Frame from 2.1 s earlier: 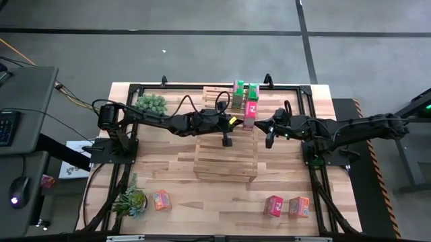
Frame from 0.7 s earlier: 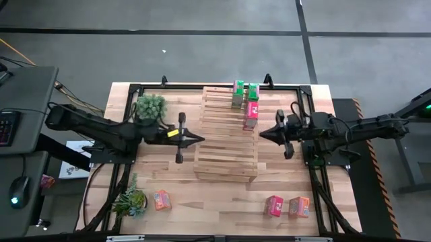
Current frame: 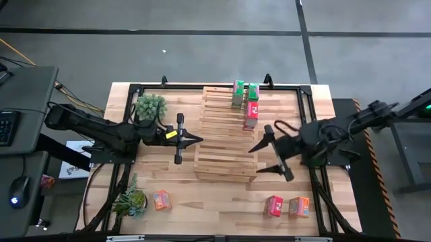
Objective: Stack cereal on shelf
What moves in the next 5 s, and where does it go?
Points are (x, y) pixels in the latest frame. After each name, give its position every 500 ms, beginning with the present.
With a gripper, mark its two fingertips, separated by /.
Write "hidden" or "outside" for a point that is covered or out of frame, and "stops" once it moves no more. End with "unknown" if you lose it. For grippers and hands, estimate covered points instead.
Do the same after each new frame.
pink cereal box: (273, 206) (273, 206) hidden hidden (273, 206) (266, 205) (226, 201) (216, 181) (227, 151) (237, 120) (237, 121)
robot's left gripper: (204, 140)/(204, 140) (204, 141)/(204, 141) (203, 141)/(203, 141) (203, 142)/(203, 142) (203, 142)/(203, 142) (202, 139)/(202, 139) (186, 134)/(186, 134) (179, 133)/(179, 133) stops
robot's right gripper: (257, 171)/(249, 153) (277, 179)/(288, 168) (274, 200)/(290, 197) (269, 204)/(285, 205) (271, 203)/(287, 203) (274, 204)/(286, 203) (244, 223)/(248, 218) (219, 139)/(223, 136) (232, 118)/(237, 115) stops

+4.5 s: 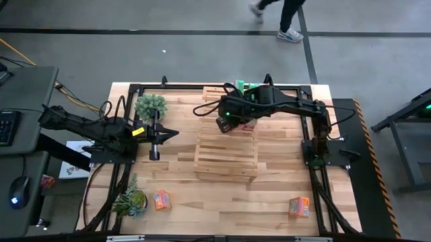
pink cereal box: (251, 115) (251, 115) (251, 115) (251, 115) (251, 115) (251, 115) (251, 115) (254, 118) (263, 124) (271, 131) (275, 133)
robot's left gripper: (179, 133)/(179, 133) (179, 133)/(179, 133) (179, 133)/(179, 133) (179, 133)/(179, 133) (179, 133)/(179, 133) (193, 128)/(193, 128) (218, 125)/(218, 125) (228, 118)/(228, 118) (227, 115)/(227, 115) (221, 109)/(221, 109) (211, 107)/(211, 107)
robot's right gripper: (231, 119)/(236, 116) (230, 119)/(235, 116) (228, 118)/(237, 113) (231, 112)/(240, 106) (229, 112)/(238, 106) (242, 112)/(246, 108) (266, 125)/(266, 125) (270, 130)/(270, 130) (273, 127)/(273, 127) (285, 127)/(285, 127) (275, 135)/(275, 135)

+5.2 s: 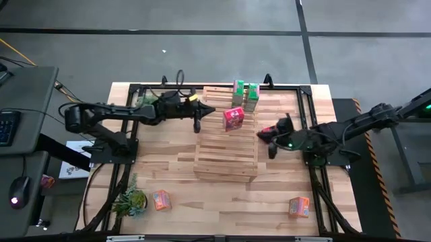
robot's left gripper: (216, 110)/(216, 110) (222, 118)/(222, 118) (223, 124)/(223, 124) (218, 115)/(218, 115) (222, 116)/(222, 116) (224, 125)/(224, 125) (225, 130)/(225, 130) (221, 131)/(221, 131) (207, 122)/(207, 122) stops
robot's right gripper: (257, 134)/(257, 134) (241, 127)/(241, 127) (241, 121)/(241, 121) (242, 121)/(242, 121) (241, 121)/(241, 121) (242, 118)/(242, 118) (242, 115)/(242, 115) (244, 120)/(244, 120) (278, 128)/(278, 128) (282, 114)/(282, 114) (282, 118)/(282, 118)

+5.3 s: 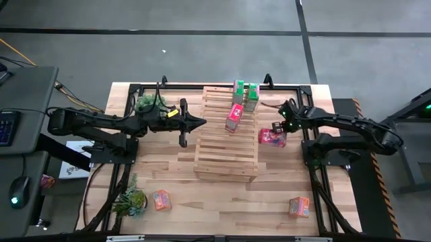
pink cereal box: (272, 138) (271, 143) (271, 148) (271, 149) (272, 150) (272, 157) (272, 155) (272, 155) (272, 155) hidden hidden
robot's right gripper: (283, 129)/(283, 129) (282, 145)/(282, 145) (276, 153)/(276, 153) (273, 158)/(273, 158) (271, 155)/(271, 155) (273, 163)/(273, 163) (276, 172)/(276, 172) (274, 163)/(276, 159) (277, 160)/(276, 145) (278, 163)/(272, 149) (278, 157)/(272, 143)

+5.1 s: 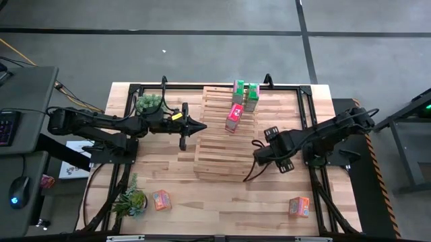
pink cereal box: hidden hidden hidden hidden (263, 132) (262, 126) (261, 126) (252, 123) (244, 121) stops
green cereal box: (238, 93) (238, 93) (238, 93) (238, 93) (238, 93) (238, 93) (236, 93) (228, 93) stops
green cereal box: (252, 97) (252, 97) (252, 97) (252, 97) (252, 97) (252, 97) (251, 97) (242, 95) stops
robot's right gripper: (278, 157)/(272, 143) (281, 160)/(275, 146) (277, 156)/(275, 149) (282, 159)/(283, 154) (273, 139)/(276, 134) (265, 129)/(270, 127) (260, 131)/(265, 128) (252, 128)/(259, 124) (244, 125)/(251, 120) (244, 124)/(251, 119) (243, 122)/(250, 117)

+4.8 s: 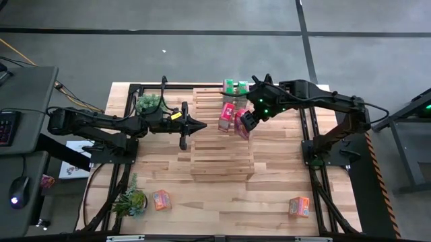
robot's left gripper: (207, 126)/(207, 126) (207, 126)/(207, 126) (206, 125)/(206, 125) (202, 121)/(202, 121) (213, 124)/(213, 124) (216, 126)/(216, 126) (216, 127)/(216, 127) (215, 126)/(215, 126) (210, 124)/(210, 124) (206, 125)/(206, 125) (195, 124)/(195, 124)
robot's right gripper: (243, 122)/(250, 117) (242, 122)/(248, 117) (245, 116)/(250, 109) (272, 130)/(272, 130) (255, 128)/(255, 128) (250, 131)/(250, 131) (250, 132)/(250, 132) (246, 157)/(246, 157) (242, 138)/(242, 138) (250, 146)/(250, 146) (303, 172)/(304, 172)

